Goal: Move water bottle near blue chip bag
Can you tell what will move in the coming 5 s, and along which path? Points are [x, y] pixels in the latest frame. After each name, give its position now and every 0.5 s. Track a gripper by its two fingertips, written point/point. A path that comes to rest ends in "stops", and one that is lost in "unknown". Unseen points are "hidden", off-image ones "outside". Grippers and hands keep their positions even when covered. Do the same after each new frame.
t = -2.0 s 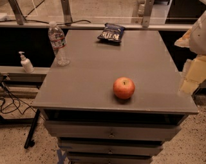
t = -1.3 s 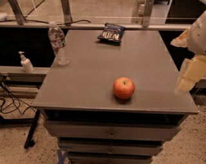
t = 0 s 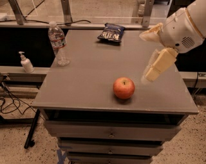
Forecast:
clear plastic water bottle: [59, 45] [59, 45] [59, 45] [59, 45] [59, 45] [59, 45] [59, 45] [59, 45] [58, 45] [66, 45] [83, 44]
robot gripper: [144, 81]/[140, 36] [133, 80]/[131, 37] [109, 72]/[113, 33] [83, 65]/[91, 29] [63, 64]/[73, 30] [57, 62]/[68, 29] [54, 56]/[66, 26] [50, 55]/[62, 29] [51, 50]/[58, 36] [63, 50]/[69, 39] [79, 49]/[86, 39]

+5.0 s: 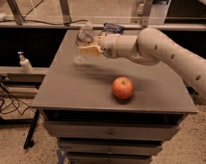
clear plastic water bottle: [83, 44] [112, 37] [122, 35] [131, 26] [139, 17] [140, 14] [134, 15] [129, 19] [129, 22] [128, 24] [127, 27]
robot gripper: [79, 49]/[86, 39] [107, 43]/[115, 32] [117, 42]/[125, 29] [126, 33]/[133, 20] [134, 23]/[141, 12] [135, 20]/[141, 9] [129, 20]/[135, 9] [125, 23]/[131, 13] [125, 27]/[131, 17] [124, 29]/[130, 19] [123, 31]/[129, 21]

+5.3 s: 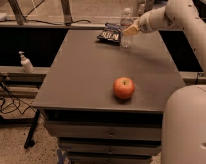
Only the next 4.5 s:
clear plastic water bottle: [127, 29] [128, 29] [128, 29] [128, 29] [120, 50] stops
robot gripper: [122, 32]/[129, 23] [123, 33]/[129, 24] [123, 34]/[130, 24] [123, 36]/[130, 24] [119, 44]/[130, 19] [121, 43]/[131, 18] [123, 36]/[134, 11] [131, 31]/[143, 4] [150, 29]/[163, 1] [165, 30]/[181, 0]

